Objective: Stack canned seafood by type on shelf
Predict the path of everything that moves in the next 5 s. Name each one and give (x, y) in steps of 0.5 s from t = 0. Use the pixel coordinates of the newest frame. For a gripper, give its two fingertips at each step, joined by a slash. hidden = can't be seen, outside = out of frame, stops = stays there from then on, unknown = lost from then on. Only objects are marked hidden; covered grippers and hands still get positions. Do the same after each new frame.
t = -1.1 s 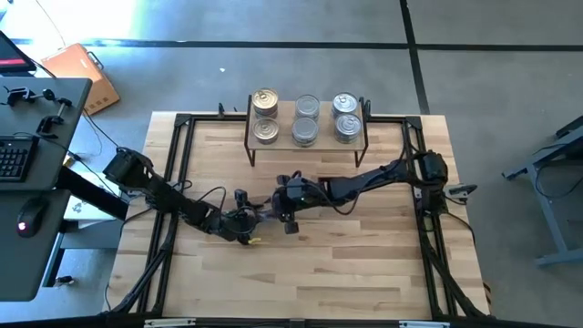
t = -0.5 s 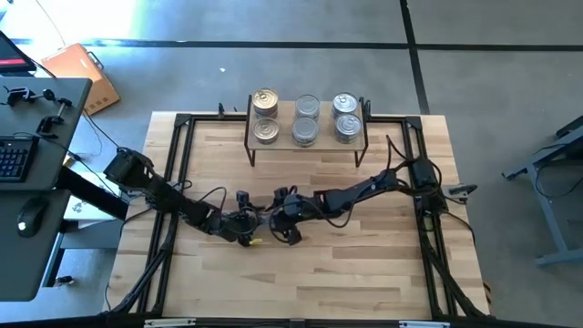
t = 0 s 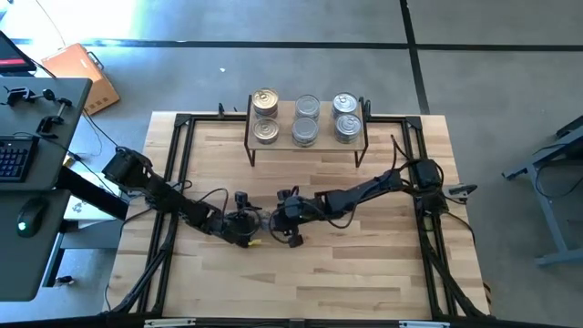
silver seafood can: (264, 219) (272, 195) (265, 136) (265, 132) (264, 128) stops
robot's left gripper: (262, 209)/(262, 221) (259, 207)/(260, 221) (261, 207)/(263, 221) (261, 207)/(263, 221) (261, 207)/(263, 221) (261, 207)/(263, 221) (261, 208)/(263, 221) (264, 208)/(266, 222) (272, 196)/(272, 211) (247, 177)/(248, 192) (235, 175)/(235, 190)
robot's right gripper: (272, 230)/(270, 220) (273, 204)/(273, 194) (264, 149)/(265, 139) (264, 138)/(262, 130) (267, 138)/(266, 124) (264, 140)/(264, 123) (305, 185)/(304, 171) (357, 193)/(358, 187) (365, 205)/(364, 200) (366, 210)/(364, 205) (367, 209)/(366, 205)

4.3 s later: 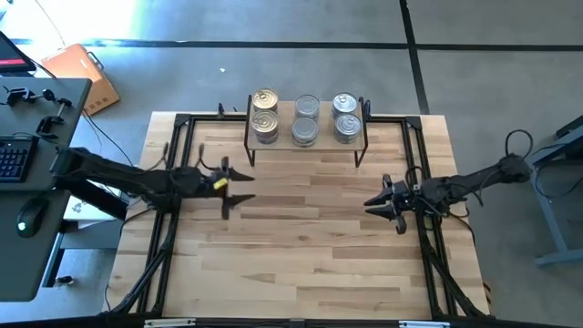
robot's left gripper: (256, 180)/(257, 195) (240, 176)/(240, 191) (228, 178)/(228, 187) (229, 193)/(229, 193) stops
robot's right gripper: (365, 210)/(364, 205) (367, 209)/(366, 205) (366, 209)/(366, 206) (366, 210)/(365, 206) (368, 201)/(367, 197) (366, 194)/(366, 190) stops

